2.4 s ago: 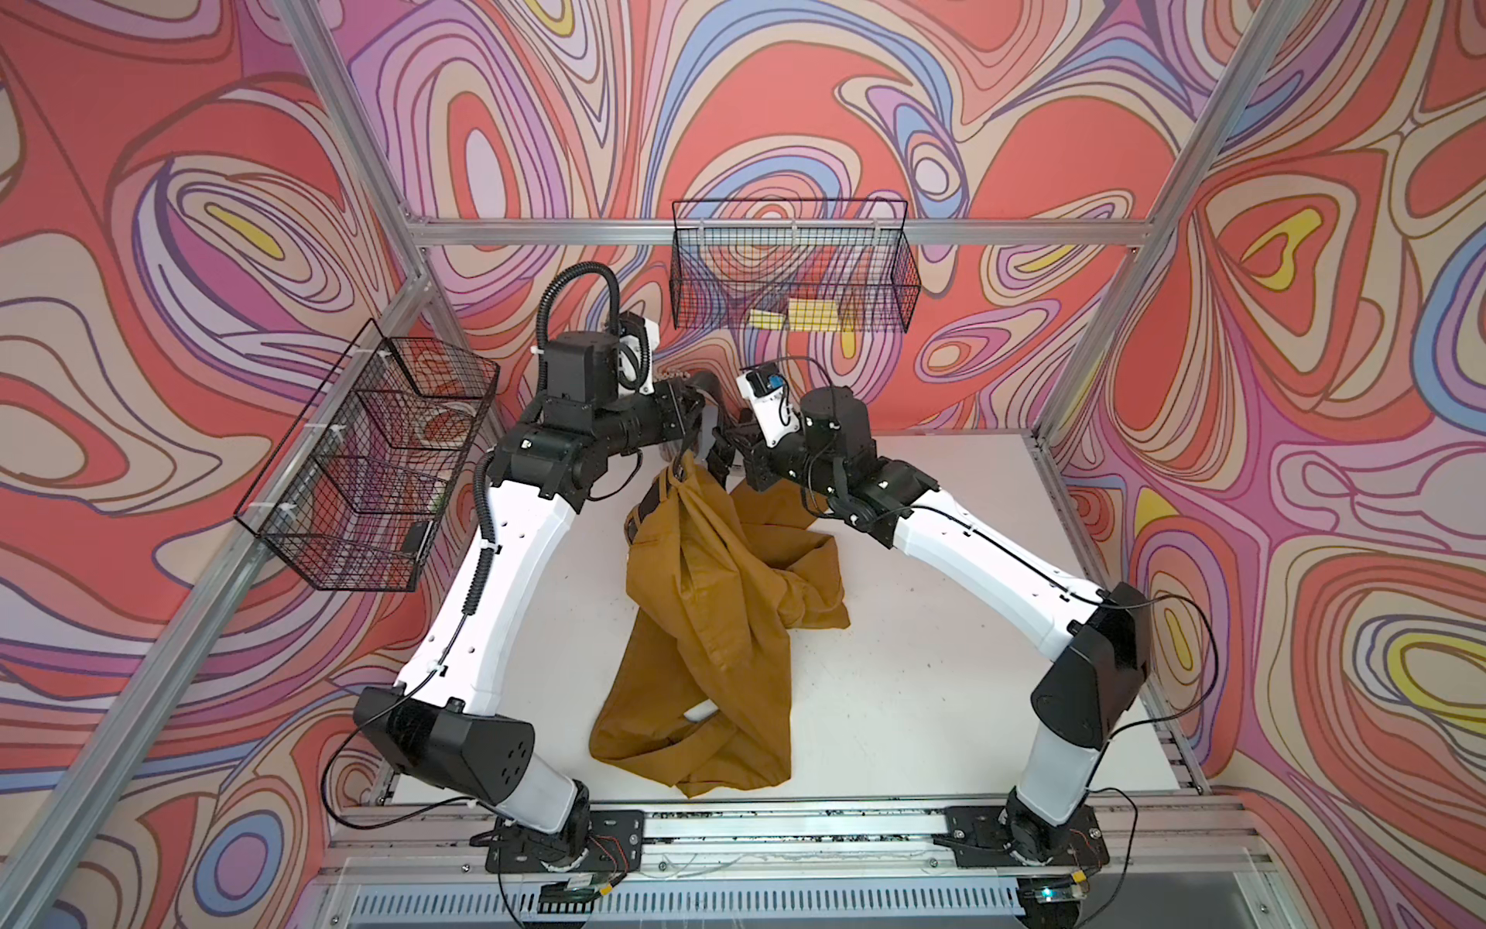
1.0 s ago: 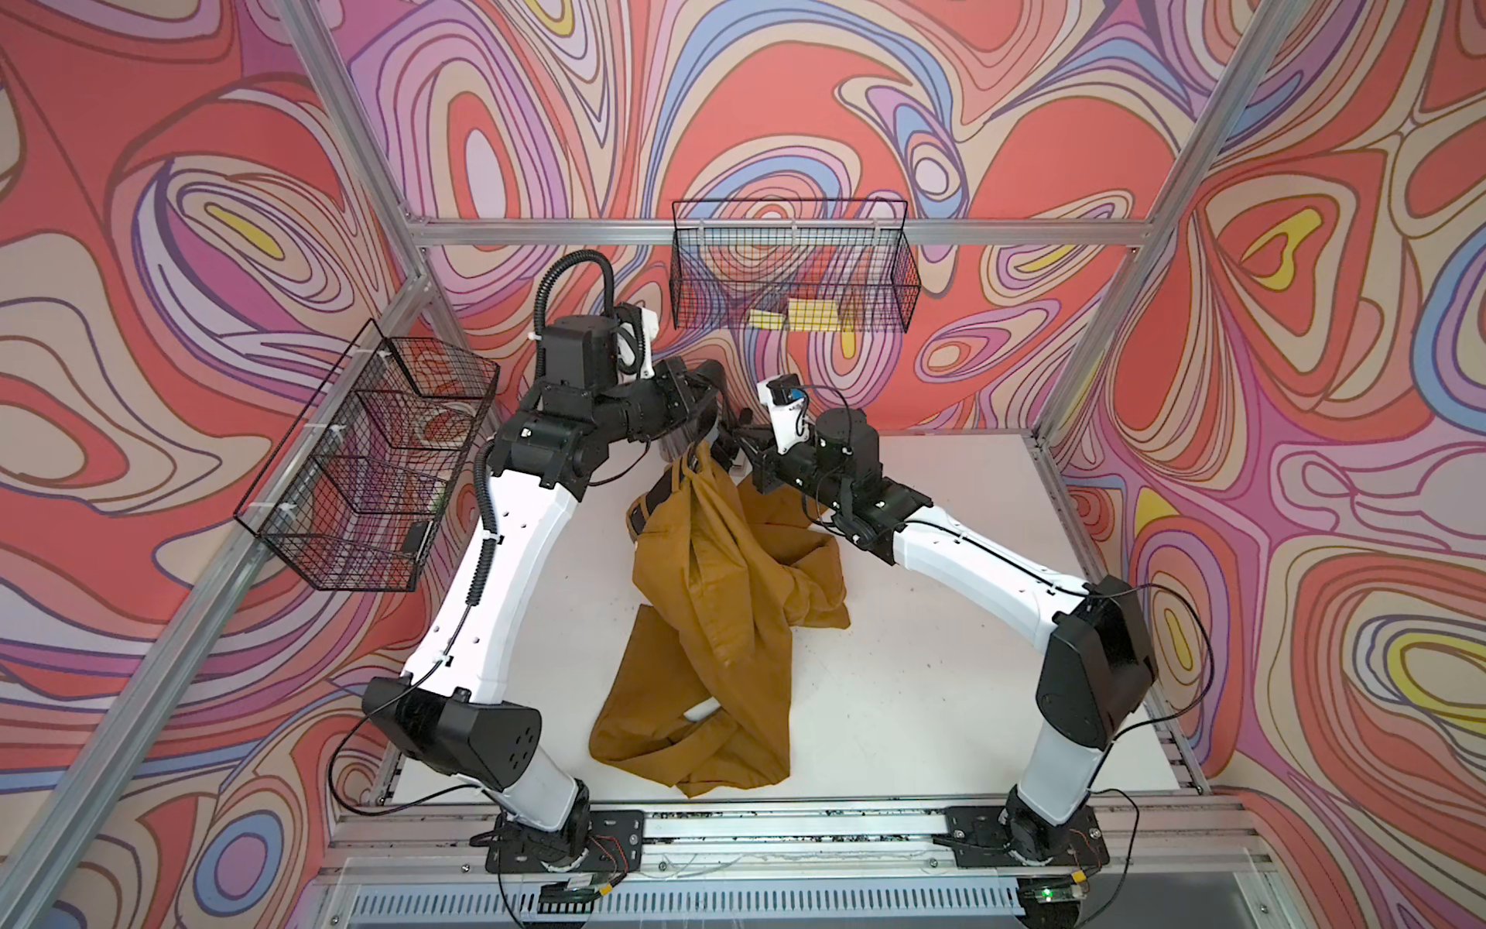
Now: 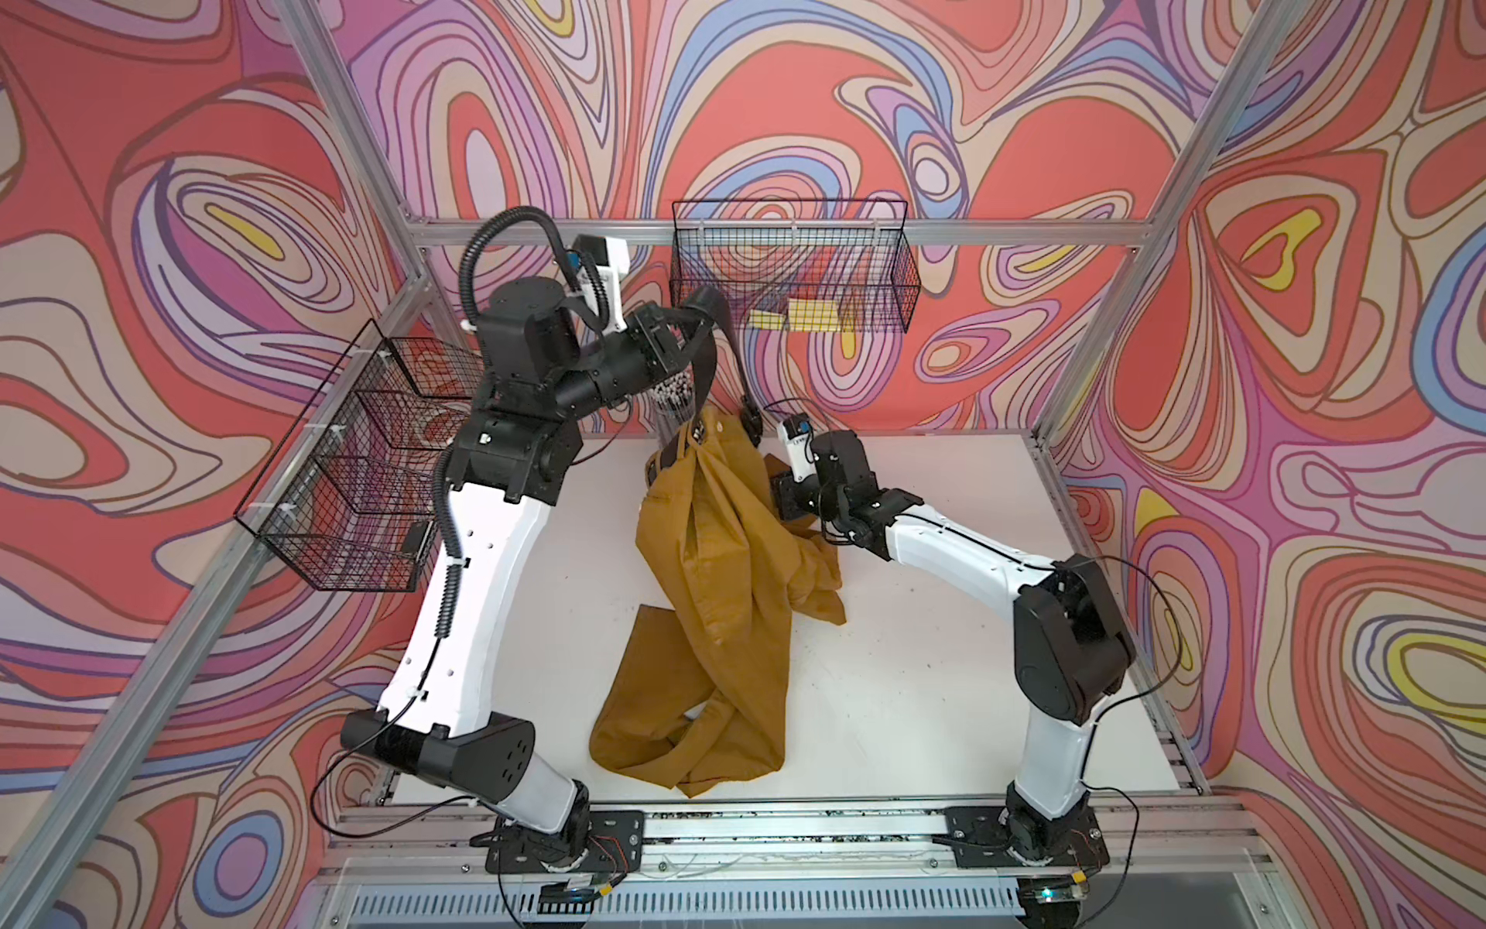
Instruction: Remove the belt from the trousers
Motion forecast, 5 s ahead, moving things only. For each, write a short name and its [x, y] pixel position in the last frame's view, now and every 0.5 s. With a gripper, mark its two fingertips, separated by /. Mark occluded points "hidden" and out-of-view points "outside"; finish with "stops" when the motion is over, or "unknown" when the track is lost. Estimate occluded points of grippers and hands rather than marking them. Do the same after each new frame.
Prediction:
brown trousers: [717, 602] [706, 604] [717, 619] [720, 619] [720, 616] [717, 618] [755, 564] [759, 588] [764, 611] stops
black belt: [708, 365] [703, 365] [711, 401] [708, 403] [711, 394] [710, 393] [738, 348] [741, 403] [743, 458] [739, 450] [740, 445]
robot's left gripper: [710, 319]/[712, 318] [693, 313]/[695, 313] [708, 379]/[710, 378] [706, 359]/[708, 358] [706, 350]/[708, 349] [707, 351]/[708, 350] [697, 418]/[710, 416] [715, 436]/[750, 458] [727, 428]/[762, 455] [738, 429]/[745, 432] [734, 429]/[741, 431]
robot's right gripper: [768, 480]/[775, 477] [789, 500]/[789, 500] [771, 461]/[792, 453] [736, 458]/[757, 449] [753, 449]/[776, 439] [737, 440]/[741, 439] [788, 339]/[795, 336] [770, 429]/[777, 425] [761, 450]/[767, 446] [768, 473]/[786, 462] [780, 424]/[801, 412]

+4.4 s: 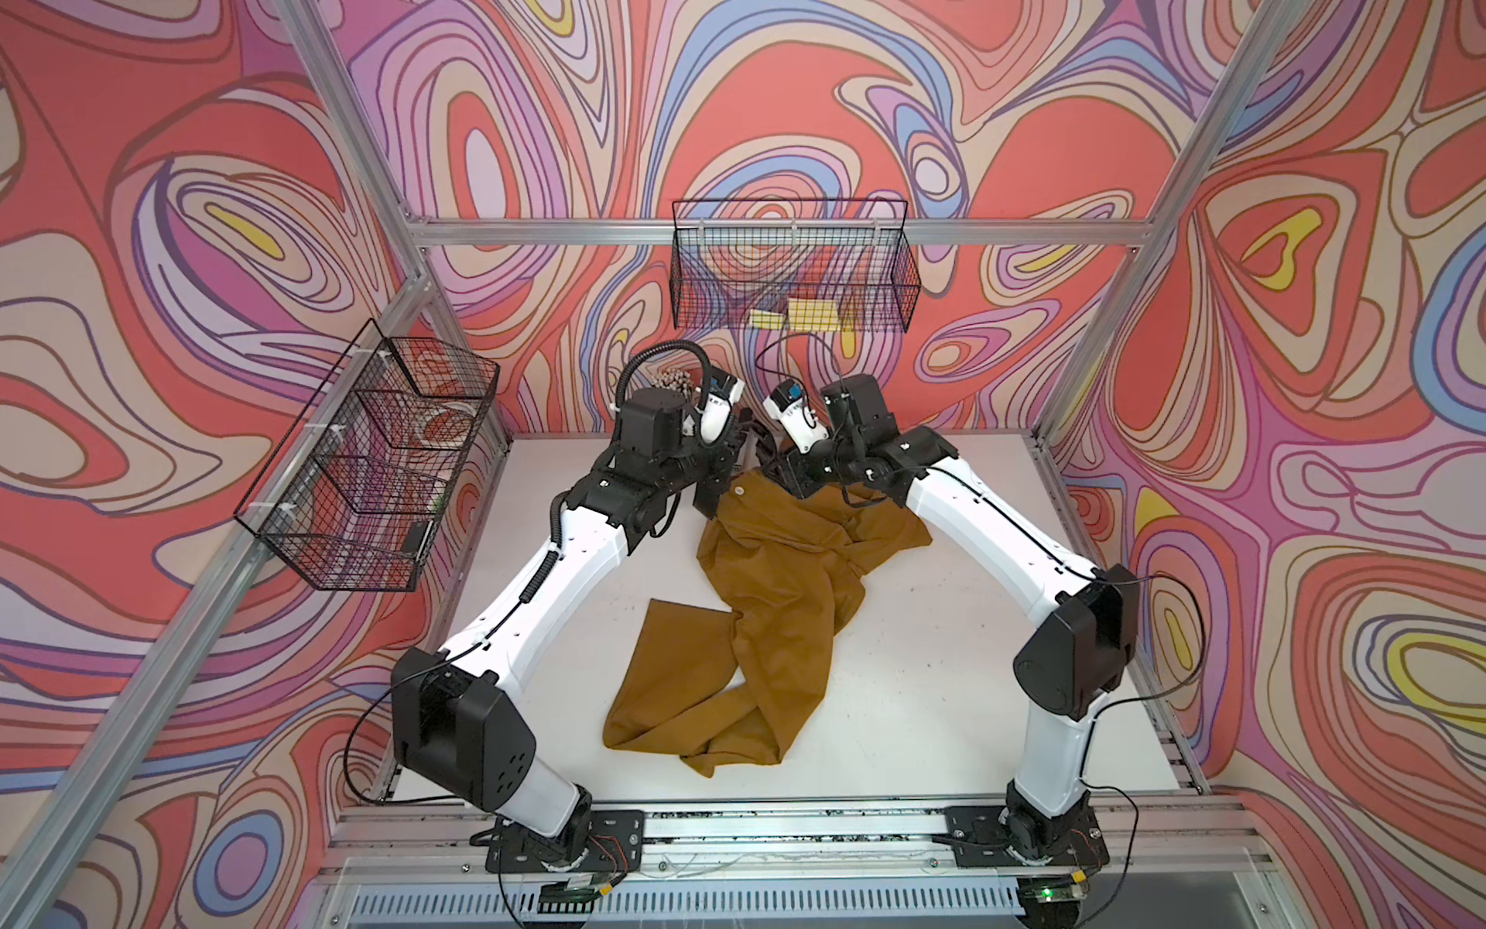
robot's left gripper: [740, 434]/[746, 438] [734, 430]/[741, 432] [740, 427]/[747, 429] [743, 427]/[749, 428] [744, 428]/[750, 429] [744, 428]/[751, 430] [744, 430]/[751, 432] [740, 425]/[746, 426] [731, 424]/[738, 424] [726, 422]/[733, 423] [718, 415]/[725, 415]
robot's right gripper: [764, 471]/[779, 461] [786, 426]/[807, 415] [763, 423]/[775, 412] [758, 420]/[765, 413] [756, 425]/[768, 414] [757, 421]/[767, 412] [760, 419]/[762, 417] [756, 422]/[758, 419] [750, 423]/[753, 420] [746, 425]/[750, 422] [757, 438]/[762, 434]

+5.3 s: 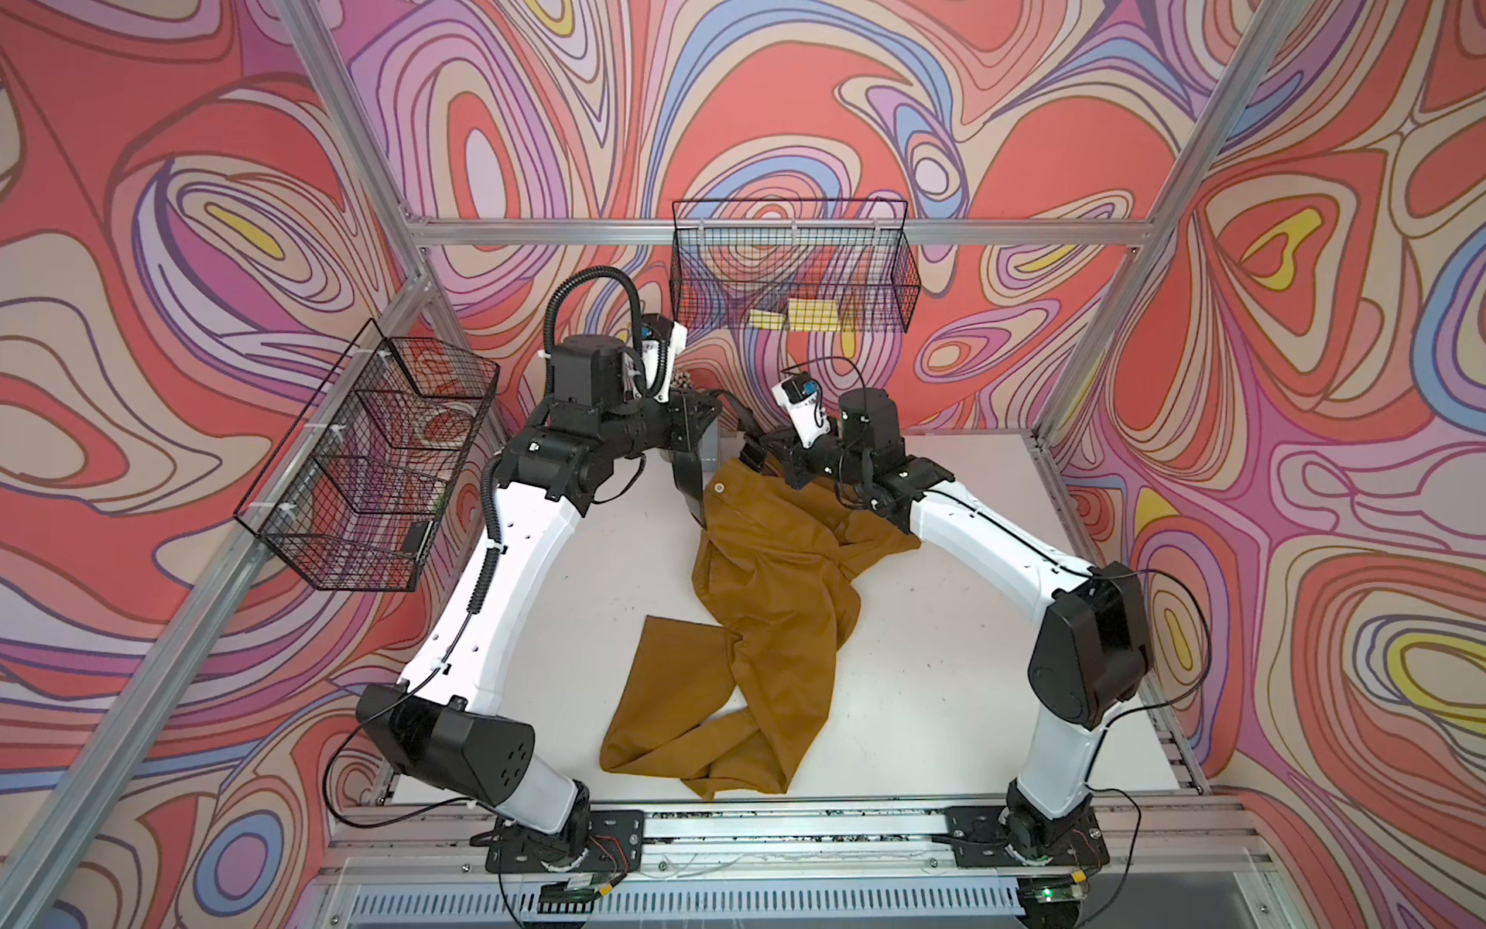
black belt: [717, 441] [717, 439] [699, 362] [699, 426] [699, 485] [702, 524] [716, 522] [727, 508] [738, 502] [721, 505] [731, 523]
robot's left gripper: [713, 402]/[719, 402] [709, 404]/[716, 405] [660, 301]/[668, 304] [682, 424]/[690, 425] [678, 457]/[686, 457] [629, 476]/[672, 479] [756, 506]/[786, 526] [740, 532]/[770, 555] [741, 536]/[747, 541] [768, 486]/[772, 489] [790, 486]/[793, 487]
robot's right gripper: [765, 444]/[768, 442] [762, 446]/[765, 444] [804, 529]/[805, 529] [810, 481]/[811, 481] [794, 483]/[810, 475] [800, 517]/[819, 510] [827, 527]/[847, 525] [840, 526]/[861, 525] [842, 536]/[865, 535] [815, 509]/[848, 498] [792, 494]/[826, 469]

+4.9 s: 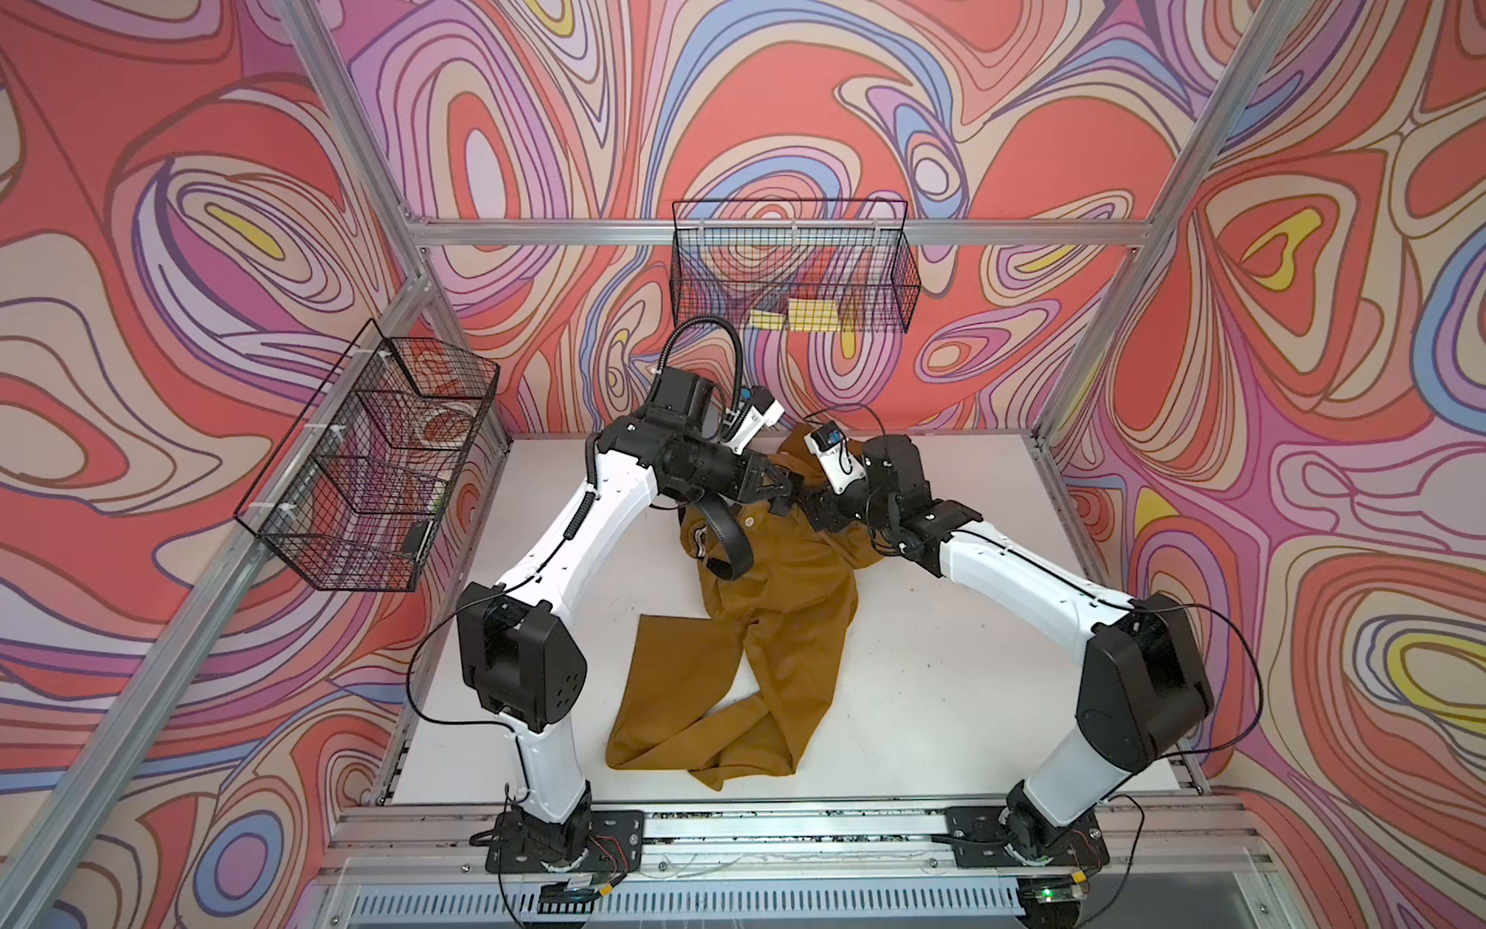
robot's left gripper: [789, 487]/[792, 488] [805, 463]/[808, 463] [780, 432]/[784, 431] [772, 434]/[776, 432] [771, 437]/[775, 435] [771, 438]/[775, 435] [770, 438]/[774, 435] [751, 458]/[774, 447] [733, 426]/[762, 447] [771, 450]/[795, 472] [732, 456]/[759, 469]
robot's right gripper: [792, 495]/[827, 471] [795, 487]/[825, 476] [814, 440]/[850, 427] [775, 457]/[809, 439] [759, 477]/[788, 458] [763, 461]/[784, 446] [767, 449]/[773, 445] [776, 463]/[783, 457] [798, 460]/[805, 454] [803, 464]/[810, 458] [824, 451]/[832, 445]

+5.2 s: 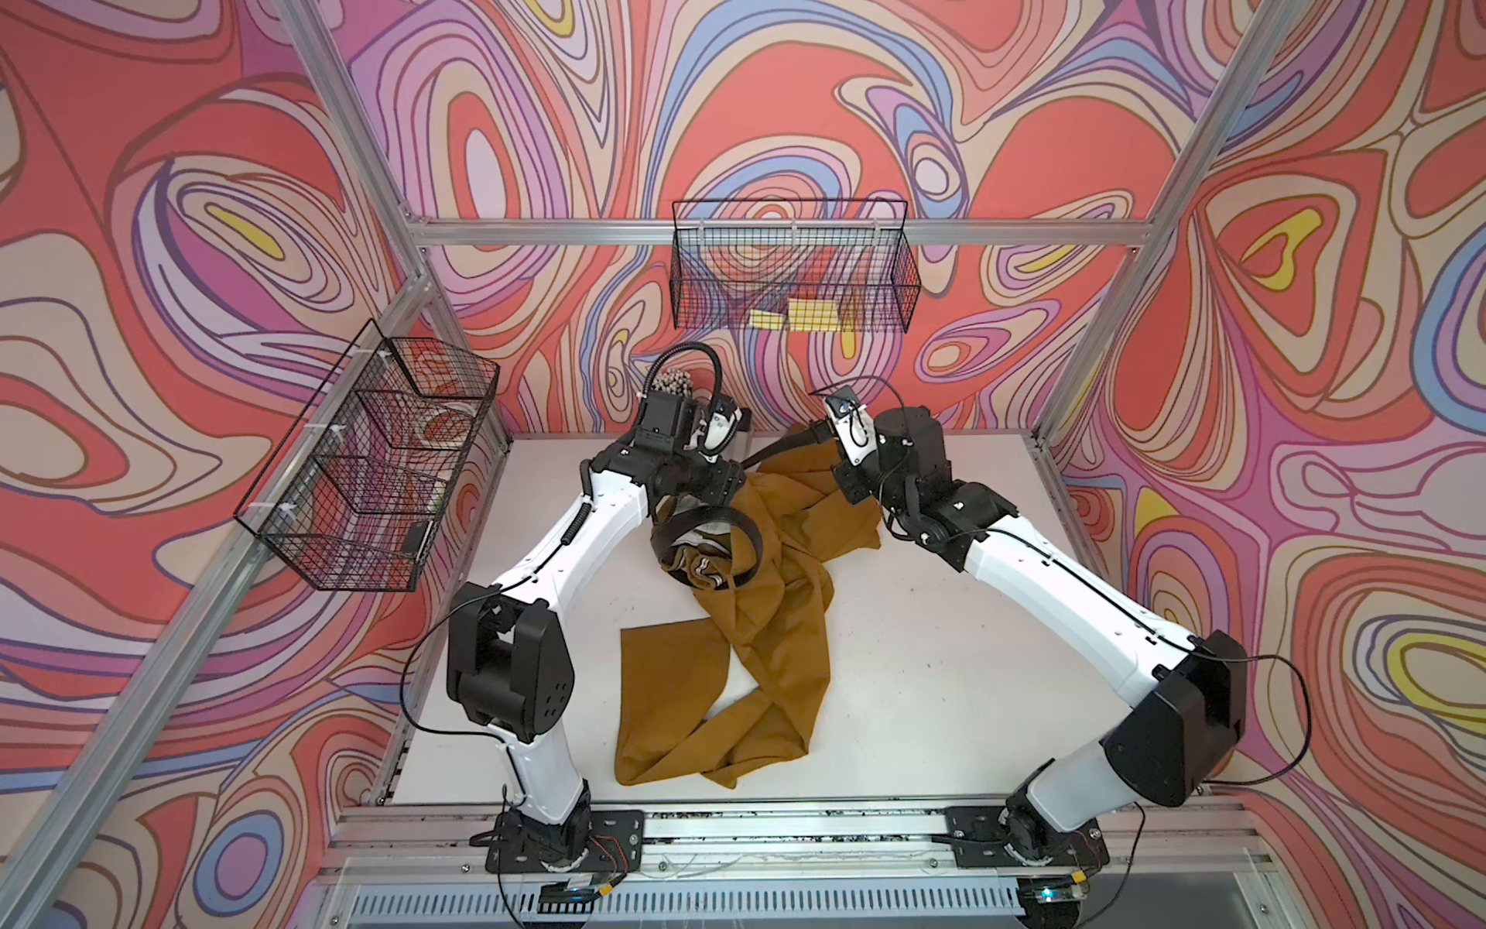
brown trousers: [748, 606] [749, 603] [752, 602] [751, 603] [754, 601] [759, 599] [759, 599] [758, 599] [802, 583] [887, 553] [880, 566]
black belt: [722, 513] [761, 469] [797, 417] [779, 446] [787, 490] [801, 504] [801, 504] [805, 511] [877, 486] [998, 418] [929, 450]
robot's left gripper: [716, 468]/[744, 481] [723, 472]/[741, 482] [721, 470]/[735, 478] [713, 477]/[717, 479] [751, 480]/[755, 484] [763, 479]/[768, 483] [766, 481]/[770, 485] [766, 479]/[771, 483] [801, 444]/[808, 451] [704, 486]/[725, 498] [785, 454]/[822, 490]
robot's right gripper: [841, 441]/[849, 436] [872, 413]/[881, 409] [993, 297]/[1006, 293] [886, 490]/[893, 488] [882, 545]/[906, 544] [893, 488]/[929, 479] [812, 478]/[844, 444] [820, 459]/[821, 458] [882, 414]/[884, 414] [1055, 310]/[1058, 310] [933, 338]/[935, 337]

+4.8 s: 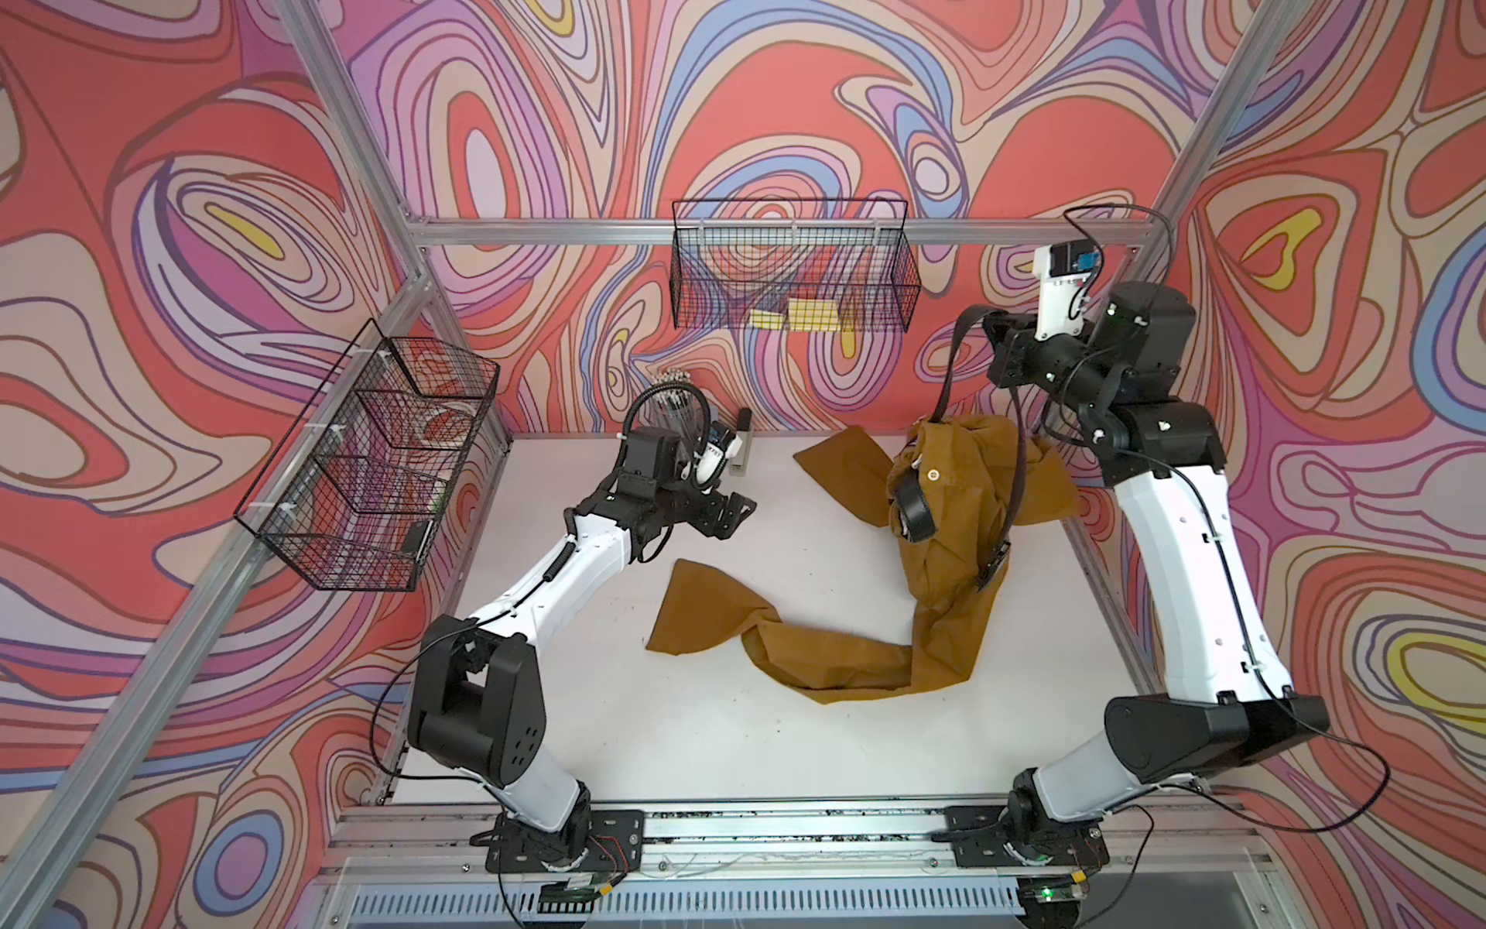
brown trousers: [906, 557] [851, 577] [837, 577] [823, 574] [760, 569] [746, 569] [724, 580] [725, 586] stops
black belt: [968, 439] [885, 462] [865, 472] [882, 459] [915, 417] [924, 422] [850, 475] [856, 526] [867, 566] [868, 587] [870, 601]
robot's left gripper: [722, 485]/[756, 508] [834, 425]/[877, 461] [802, 441]/[840, 453] [791, 442]/[798, 446] [714, 451]/[742, 464] [687, 447]/[718, 459] [652, 494]/[660, 495] [662, 488]/[671, 491] [695, 491]/[703, 496] [699, 487]/[707, 491] [710, 473]/[719, 478]
robot's right gripper: [986, 320]/[989, 319] [888, 346]/[890, 345] [879, 358]/[881, 358] [926, 359]/[928, 359] [1010, 316]/[1013, 316] [1038, 334]/[1041, 334] [930, 429]/[932, 429] [892, 494]/[921, 492] [761, 448]/[790, 421] [736, 473]/[751, 453] [756, 434]/[757, 433]

